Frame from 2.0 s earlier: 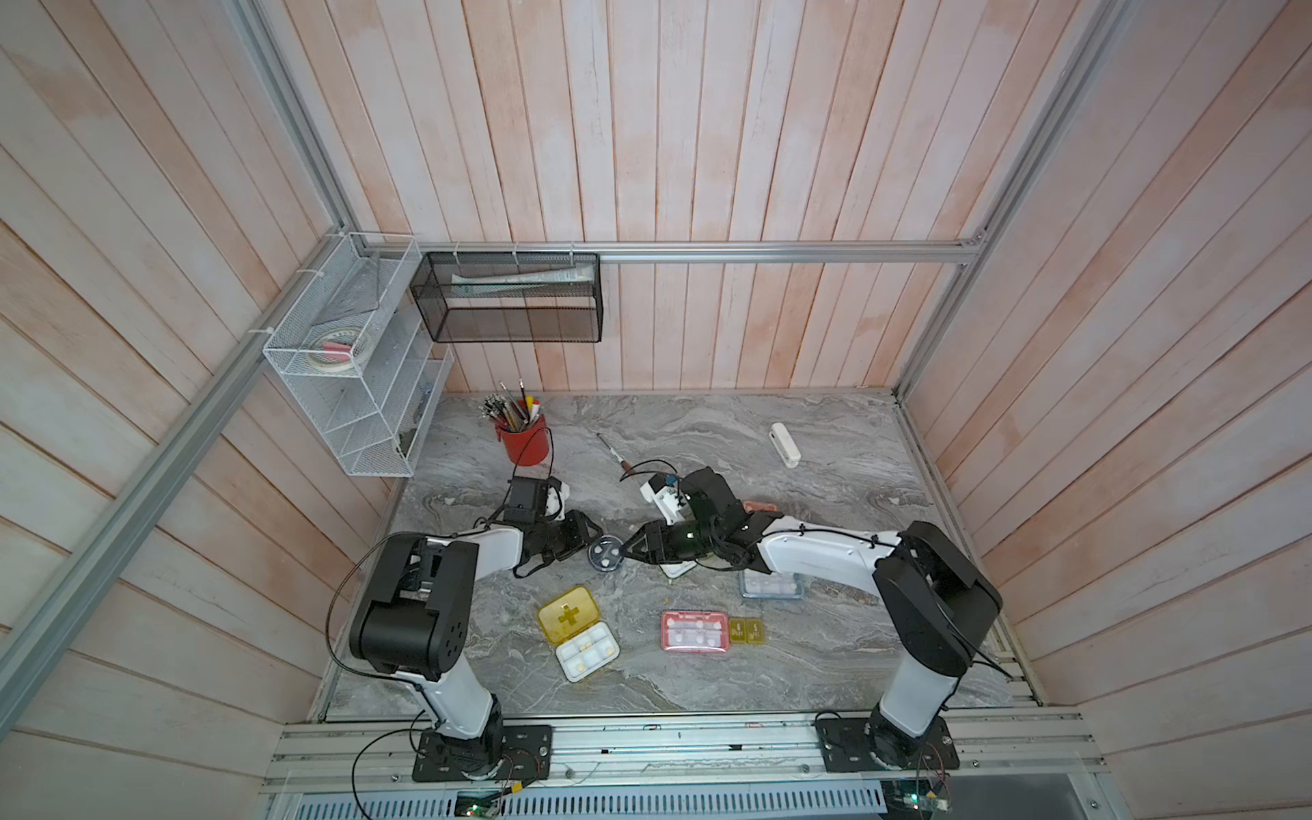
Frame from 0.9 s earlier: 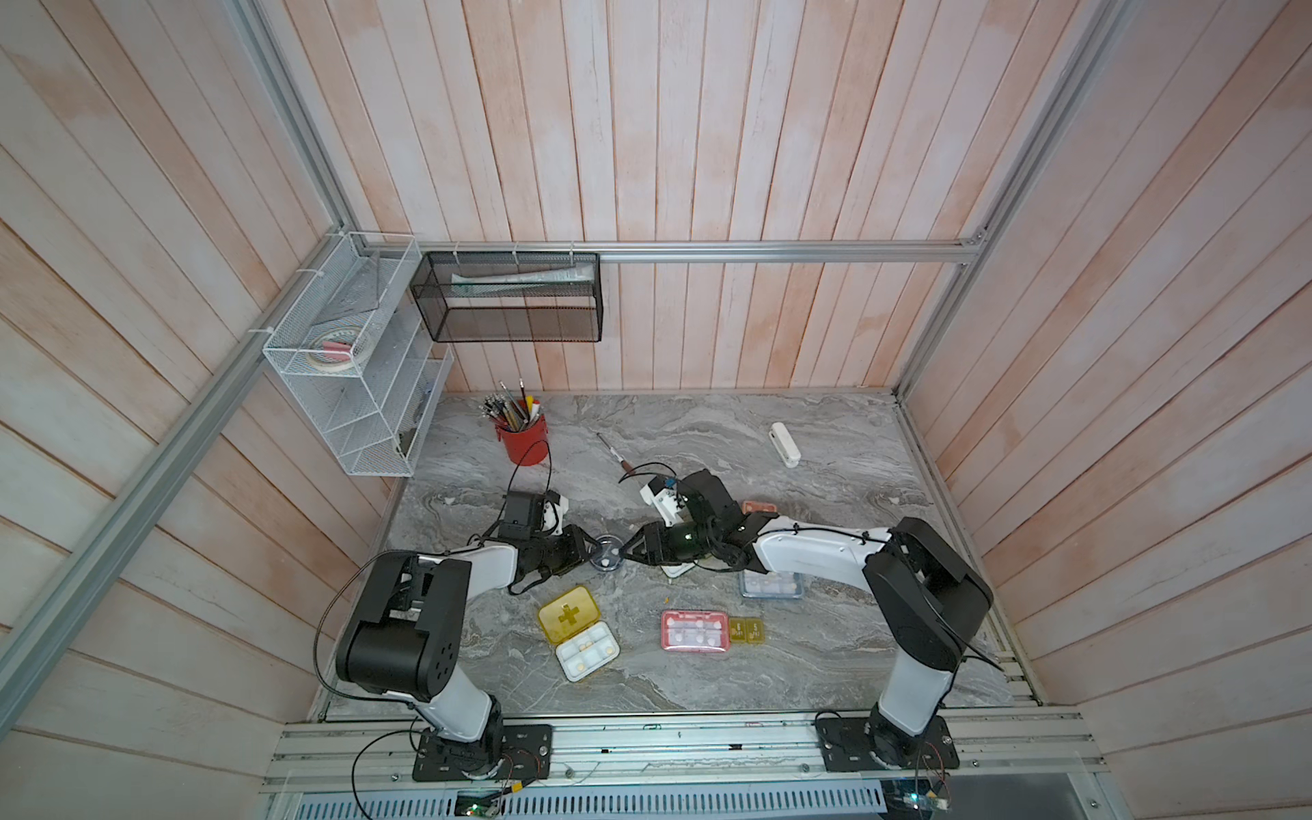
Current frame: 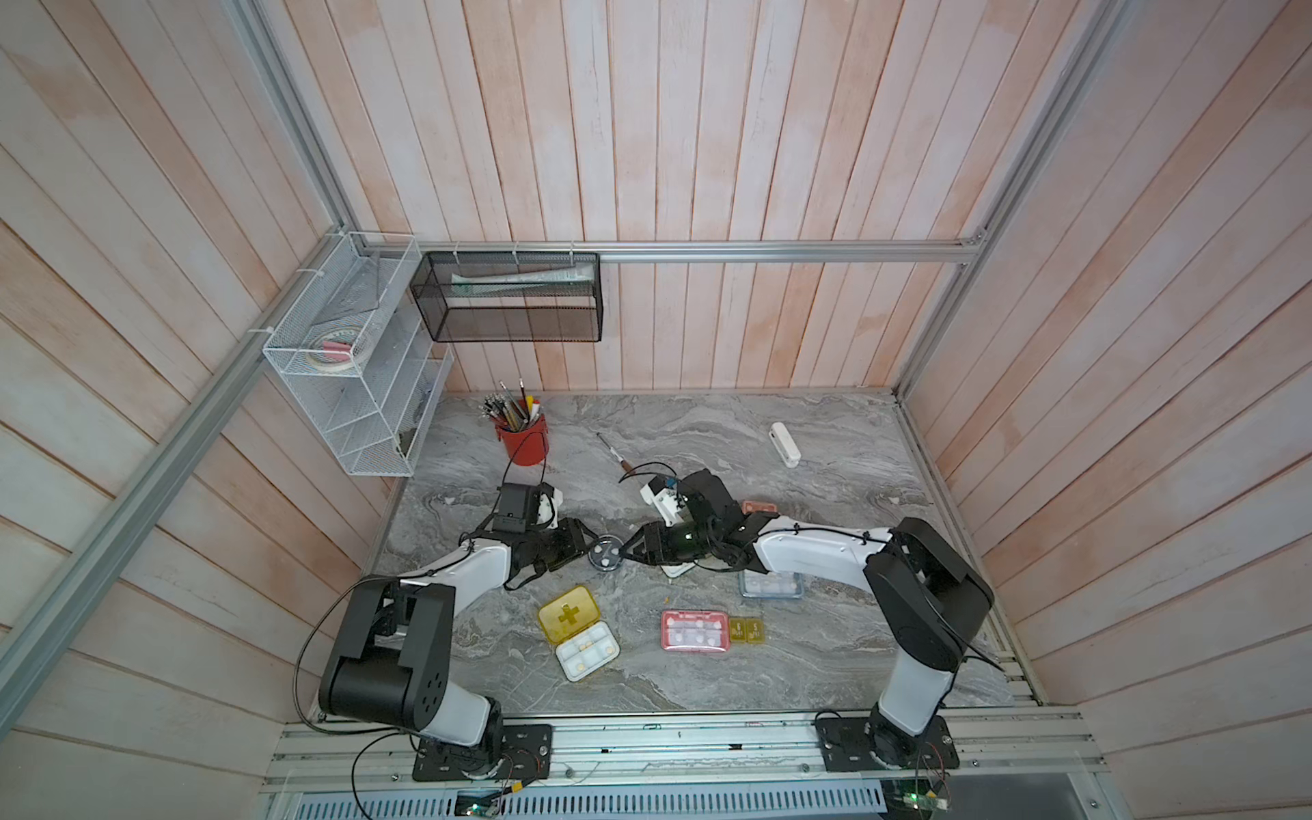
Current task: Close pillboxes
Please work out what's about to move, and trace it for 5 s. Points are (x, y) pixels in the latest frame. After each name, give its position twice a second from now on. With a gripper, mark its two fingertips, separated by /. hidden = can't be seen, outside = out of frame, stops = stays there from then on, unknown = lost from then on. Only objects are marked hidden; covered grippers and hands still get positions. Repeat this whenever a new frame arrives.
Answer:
robot's left gripper: (581, 549)/(598, 540) (599, 531)/(616, 522) (640, 559)/(658, 551) (651, 567)/(668, 560) stops
robot's right gripper: (620, 553)/(633, 554) (684, 516)/(700, 521) (713, 514)/(732, 521) (711, 520)/(729, 526) (703, 525)/(721, 531) (700, 524)/(718, 530) (692, 519)/(709, 526) (695, 520)/(714, 524) (689, 524)/(707, 529) stops

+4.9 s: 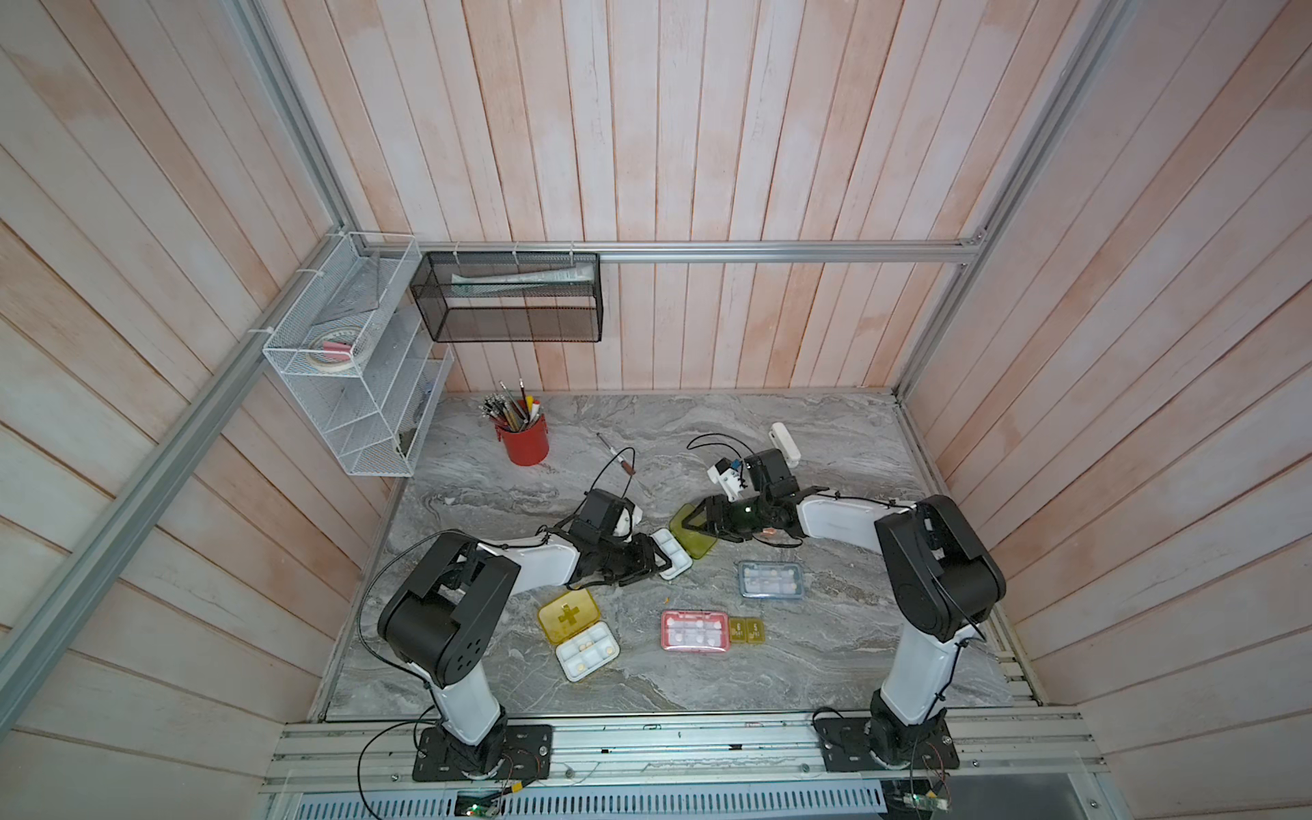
robot's left gripper: (655, 571)/(671, 565) (657, 568)/(673, 561) (658, 565)/(674, 558) (658, 565)/(674, 558) (655, 562)/(672, 556) (649, 558)/(665, 551) (642, 544)/(660, 537) (647, 521)/(665, 513) (649, 520)/(667, 513) (650, 531)/(667, 523) (651, 535)/(667, 528)
robot's right gripper: (682, 525)/(698, 531) (681, 520)/(696, 525) (670, 524)/(686, 529) (667, 525)/(683, 530) (666, 525)/(682, 530) (666, 522)/(682, 527) (672, 540)/(687, 545) (668, 566)/(684, 571) (667, 569)/(684, 575) (666, 569)/(683, 575) (675, 559)/(692, 566)

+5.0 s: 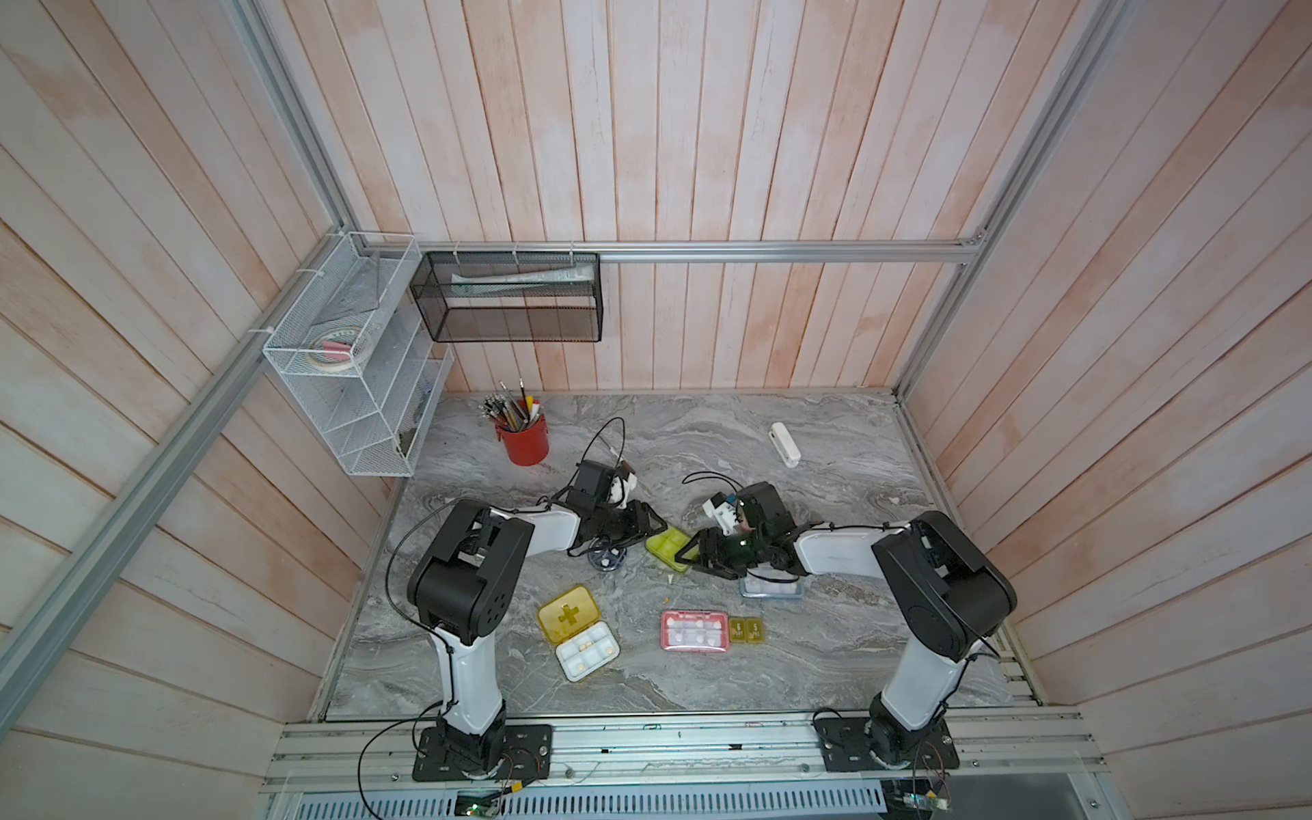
robot's right gripper: (675, 559)/(692, 566) (685, 531)/(702, 539) (687, 530)/(704, 538) (689, 532)/(707, 539) (691, 530)/(708, 536) (688, 538)/(705, 545) stops

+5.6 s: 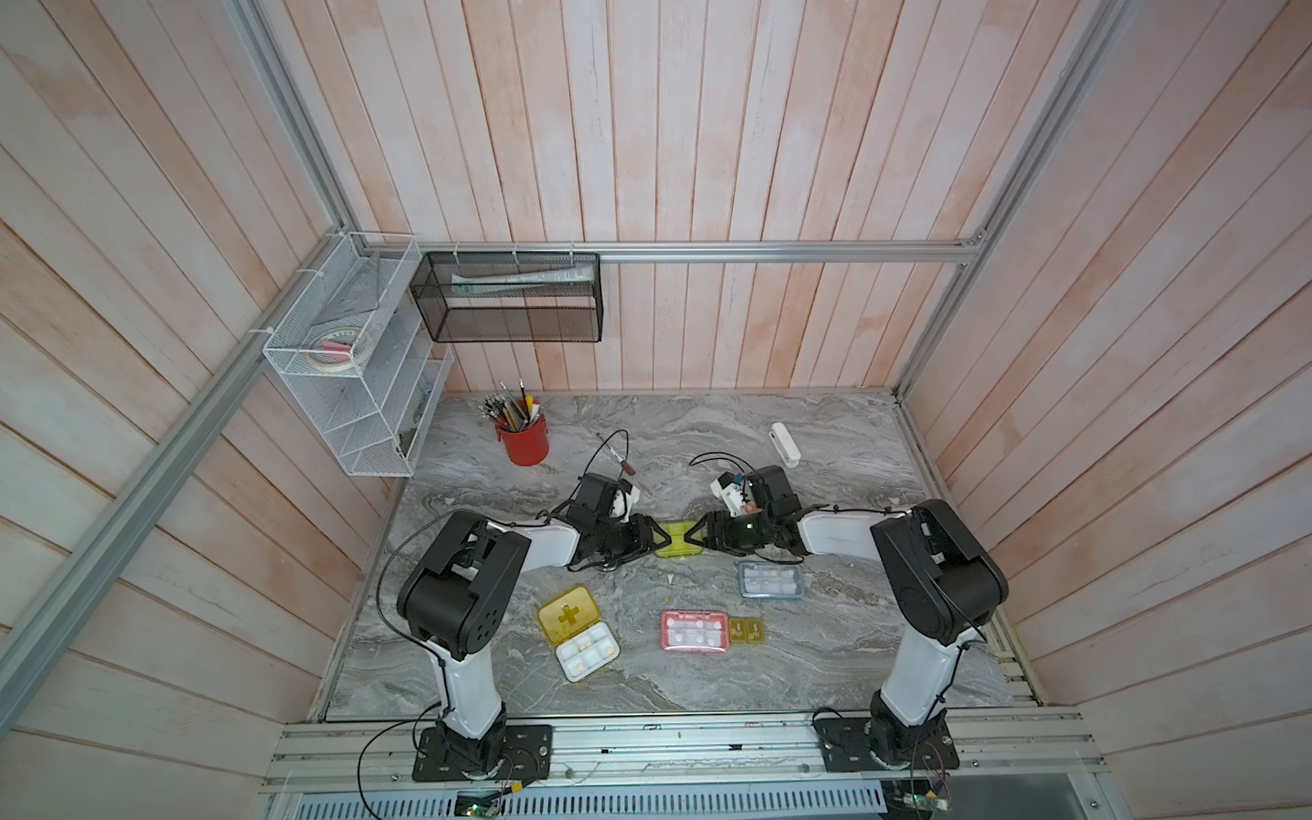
robot's left gripper: (652, 549)/(670, 541) (653, 546)/(670, 539) (652, 545)/(669, 539) (650, 542)/(668, 536) (650, 541)/(668, 536) (650, 541)/(667, 537) (651, 540)/(668, 536) (651, 540)/(667, 537) (651, 540)/(667, 537) (651, 539)/(667, 536) (636, 527)/(656, 523)

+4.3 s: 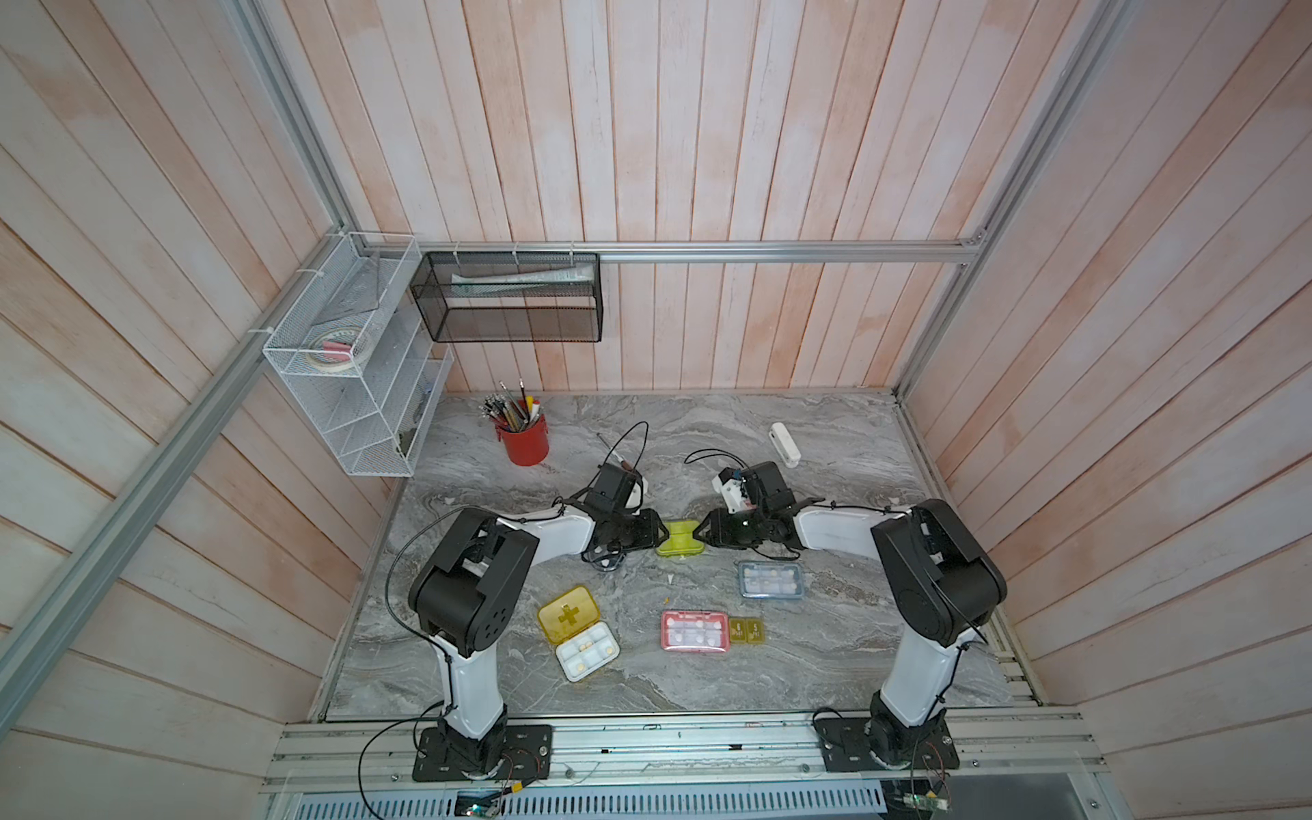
robot's left gripper: (651, 540)/(667, 537) (641, 540)/(661, 536) (629, 505)/(649, 501) (606, 548)/(627, 543) (601, 561)/(622, 556) (562, 555)/(585, 544) (546, 571)/(574, 553) (521, 607)/(560, 570) (524, 633)/(560, 592) (547, 655)/(577, 613) (565, 649)/(594, 609)
robot's right gripper: (694, 536)/(706, 538) (698, 538)/(713, 540) (685, 523)/(699, 524) (662, 559)/(677, 556) (655, 670)/(671, 663) (639, 687)/(657, 679) (604, 678)/(621, 669) (615, 645)/(637, 636) (602, 633)/(624, 625) stops

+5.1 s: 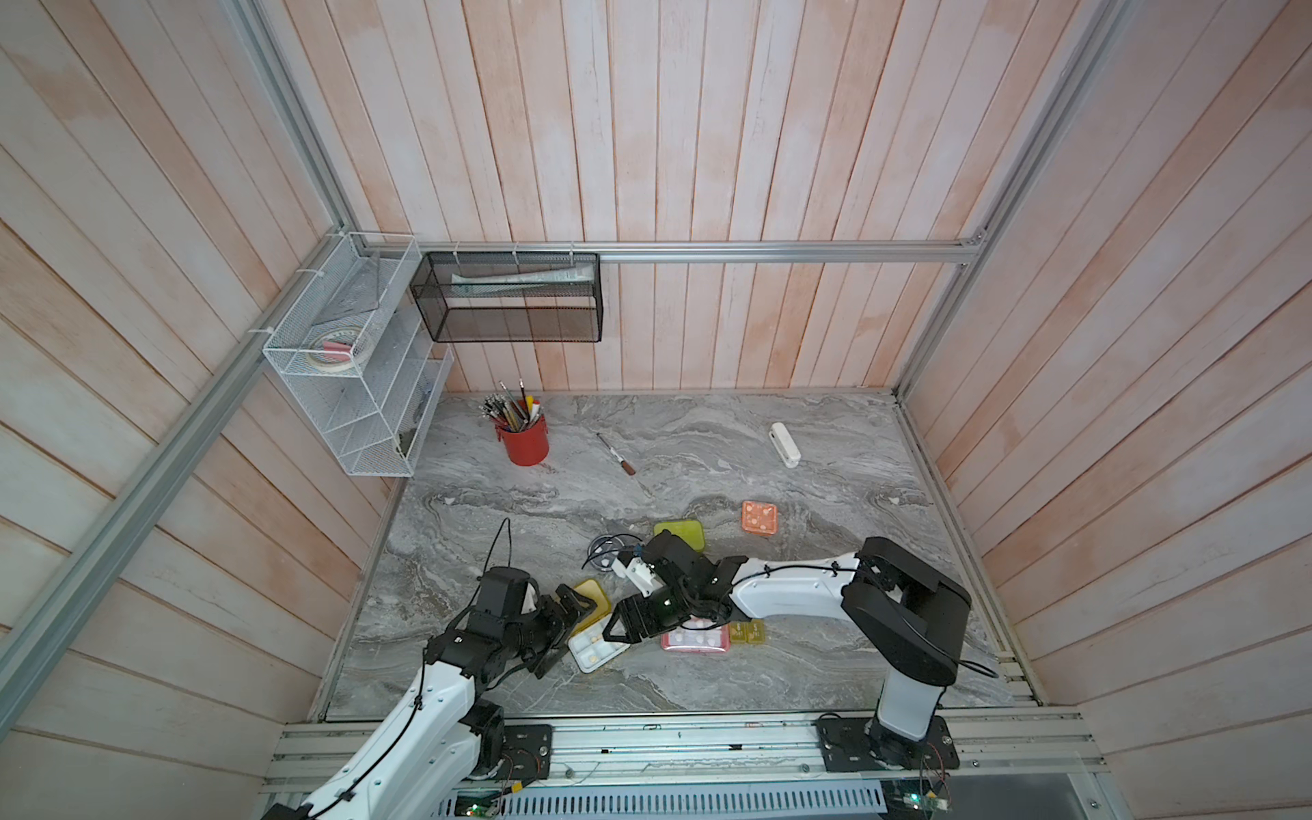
robot's left gripper: (567, 646)/(595, 606) (572, 625)/(601, 586) (577, 602)/(606, 566) (579, 590)/(609, 556) (564, 577)/(597, 546) (566, 564)/(599, 538) (575, 562)/(606, 537) (578, 564)/(607, 539) (575, 570)/(605, 544) stops
robot's right gripper: (604, 637)/(627, 630) (615, 631)/(638, 625) (618, 631)/(641, 625) (621, 623)/(644, 617) (618, 609)/(640, 603) (598, 658)/(619, 646) (595, 674)/(616, 662) (599, 679)/(620, 667) (598, 682)/(619, 671) (598, 679)/(620, 669) (603, 672)/(624, 664)

